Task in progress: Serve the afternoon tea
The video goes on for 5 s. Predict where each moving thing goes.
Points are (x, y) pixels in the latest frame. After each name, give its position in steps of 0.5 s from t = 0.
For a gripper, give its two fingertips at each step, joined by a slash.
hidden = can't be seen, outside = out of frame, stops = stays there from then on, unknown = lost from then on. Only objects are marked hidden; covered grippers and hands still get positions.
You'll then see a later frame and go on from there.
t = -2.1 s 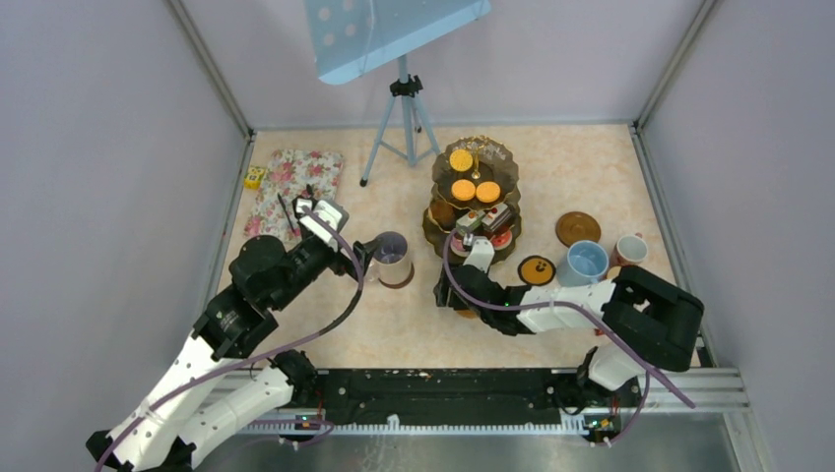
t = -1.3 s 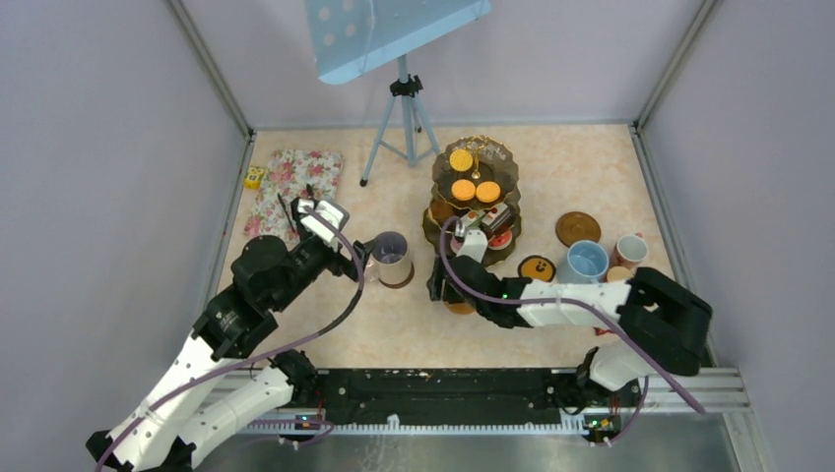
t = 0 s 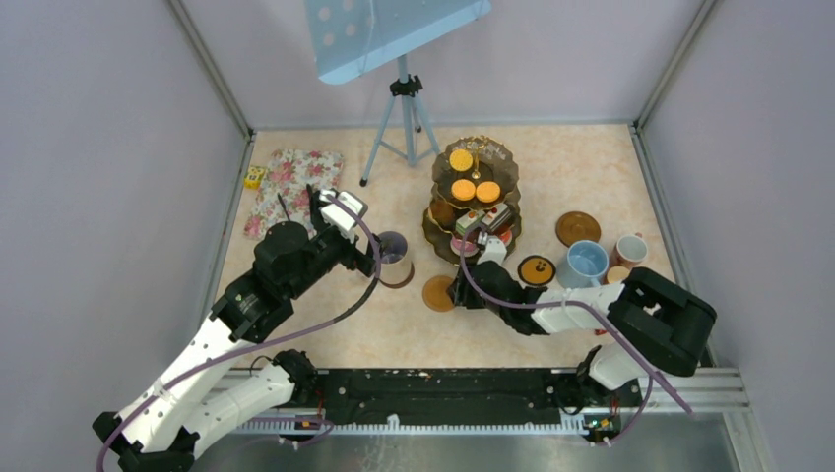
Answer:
pink mug with white interior: (629, 250) (629, 250) (629, 250) hidden (629, 250) (629, 250) (628, 248) (594, 207) (513, 212) (453, 265) (451, 292)
robot's left gripper: (355, 210)/(390, 237) (354, 210)/(390, 236) (353, 206)/(389, 232) (353, 204)/(389, 231) (351, 205)/(388, 232) (352, 205)/(388, 233) (354, 205)/(390, 232) (357, 203)/(393, 229) (376, 205)/(407, 235) (404, 244)/(416, 286) (424, 272)/(430, 305)
robot's right gripper: (448, 289)/(461, 289) (446, 302)/(461, 300) (469, 276)/(497, 272) (605, 204)/(648, 221) (645, 241)/(659, 257) (632, 257)/(642, 270) (640, 259)/(641, 260) (653, 198)/(654, 198) (520, 196)/(521, 194) (459, 256)/(460, 255) (458, 277)/(459, 276)

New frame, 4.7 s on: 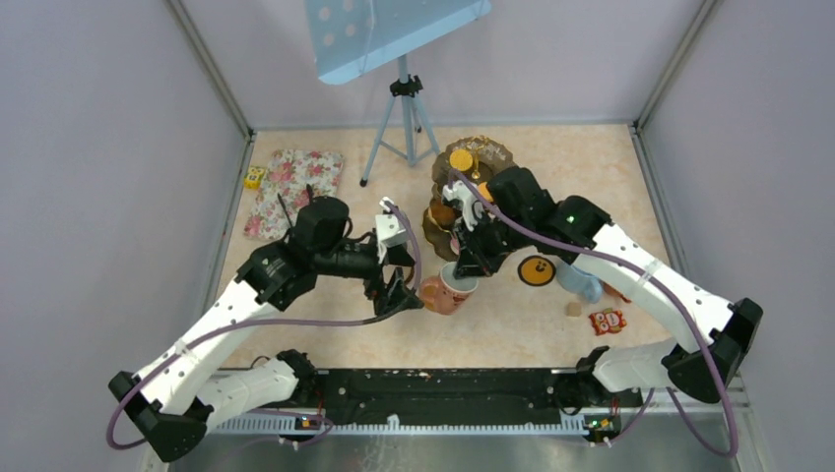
pink mug with white interior: (449, 289) (452, 294) (454, 294) (454, 291) (443, 282) (434, 277) (435, 280) stops
robot's left gripper: (416, 265)/(423, 303) (429, 277)/(433, 306) (437, 289)/(439, 301) (435, 296)/(435, 297) (414, 299)/(415, 302) (418, 284)/(420, 287) (419, 292)/(421, 294) (422, 296)/(424, 298) (425, 296)/(427, 298) (417, 288)/(432, 302) (406, 259)/(435, 284)
robot's right gripper: (457, 273)/(457, 272) (458, 278)/(458, 277) (457, 278)/(458, 277) (457, 277)/(458, 276) (470, 252)/(496, 235) (516, 221)/(549, 212) (516, 222)/(550, 214) (514, 225)/(548, 218) (510, 228)/(544, 222) (520, 242)/(556, 246) (534, 263)/(546, 268)

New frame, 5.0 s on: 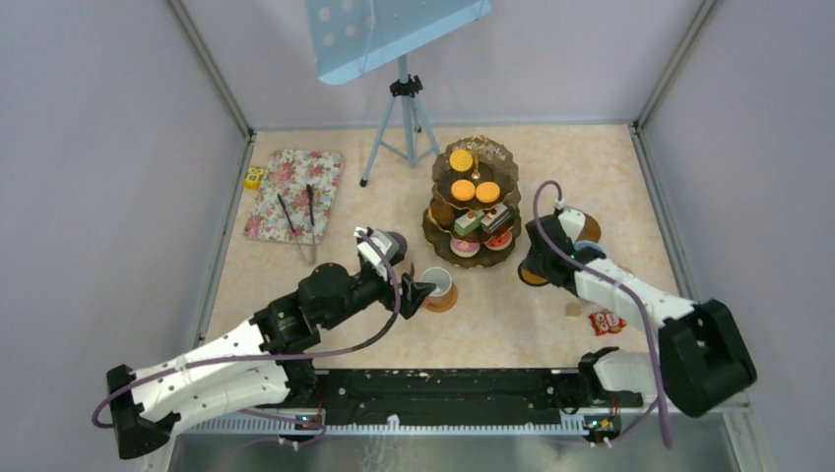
black-rimmed orange smiley coaster: (536, 270) (536, 270) (533, 276) (516, 306) (512, 306) (494, 301) stops
robot's left gripper: (405, 258)/(434, 284) (394, 251)/(423, 281) (398, 252)/(426, 284) (409, 253)/(435, 285) (410, 248)/(438, 279) (411, 245)/(439, 276) (413, 244)/(441, 275) (413, 244)/(442, 275) (407, 237)/(436, 269) (403, 233)/(432, 267) (402, 233)/(430, 267)
robot's right gripper: (532, 261)/(545, 266) (533, 245)/(548, 251) (524, 250)/(541, 258) (506, 274)/(532, 284) (527, 303)/(548, 314) (498, 291)/(515, 298) (499, 277)/(518, 284) (501, 276)/(521, 283) (573, 209)/(604, 220) (586, 205)/(614, 218) (626, 260)/(645, 279)

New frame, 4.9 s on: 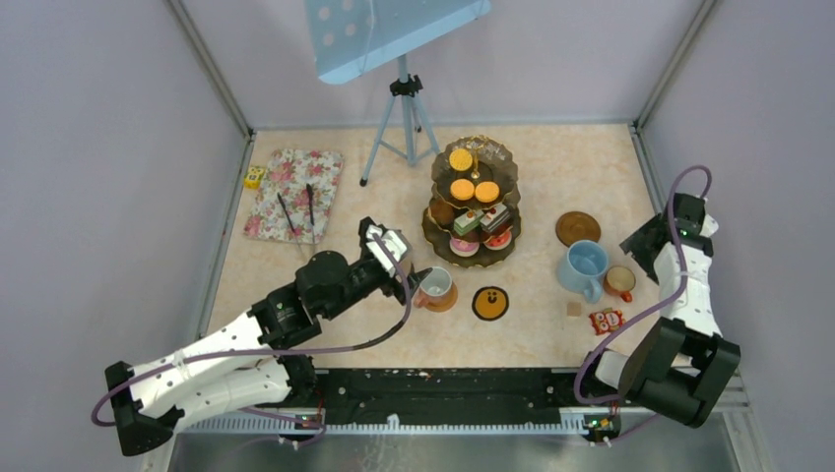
small orange cup: (620, 282) (620, 282) (622, 278) (630, 219) (545, 251) (493, 295) (489, 301) stops
robot's right gripper: (629, 254)/(648, 273) (620, 273)/(634, 289) (626, 289)/(627, 290) (659, 222)/(660, 224) (540, 251)/(542, 252) (503, 299)/(505, 300) (501, 307)/(502, 308) (493, 294)/(508, 306) (544, 236)/(566, 251) (555, 209)/(575, 217) (548, 220)/(562, 226)

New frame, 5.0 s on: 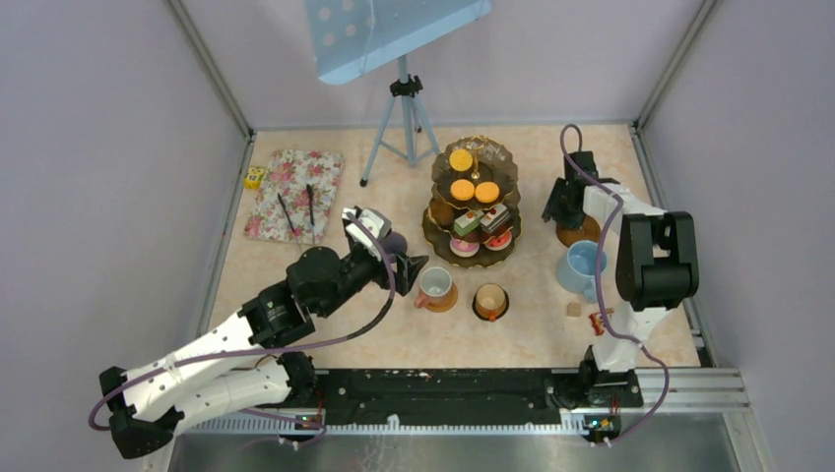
dark brown wooden saucer: (578, 229) (563, 231) (543, 245) (534, 274) (545, 300) (550, 306) stops
light blue mug: (583, 267) (583, 267) (583, 267) (583, 267) (583, 267) (583, 267) (583, 267) (583, 267) (591, 264) (567, 288) (554, 301)
robot's right gripper: (548, 221)/(562, 226) (541, 222)/(550, 225) (525, 251)/(534, 254) (525, 286)/(534, 289) (548, 303)/(558, 311) (546, 264)/(568, 275) (566, 241)/(589, 246) (557, 258)/(571, 261) (572, 262)/(574, 262) (551, 270)/(553, 272) (545, 284)/(546, 286)

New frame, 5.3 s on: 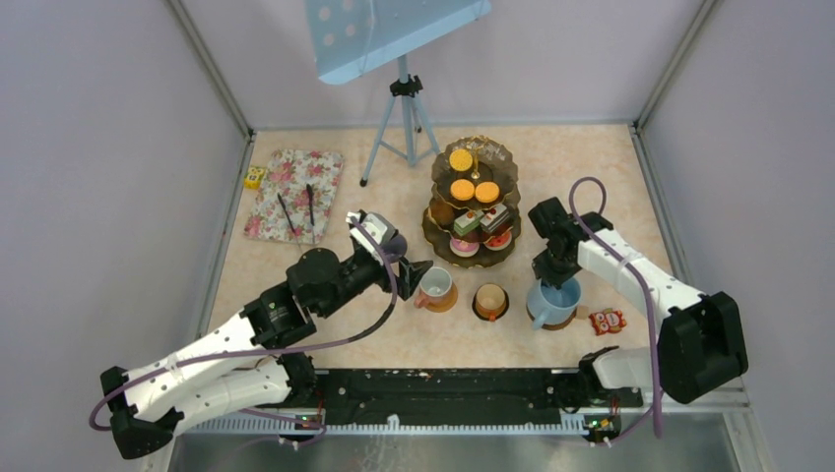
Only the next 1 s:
robot's right gripper: (543, 281)/(544, 282) (544, 282)/(547, 286) (538, 262)/(563, 289)

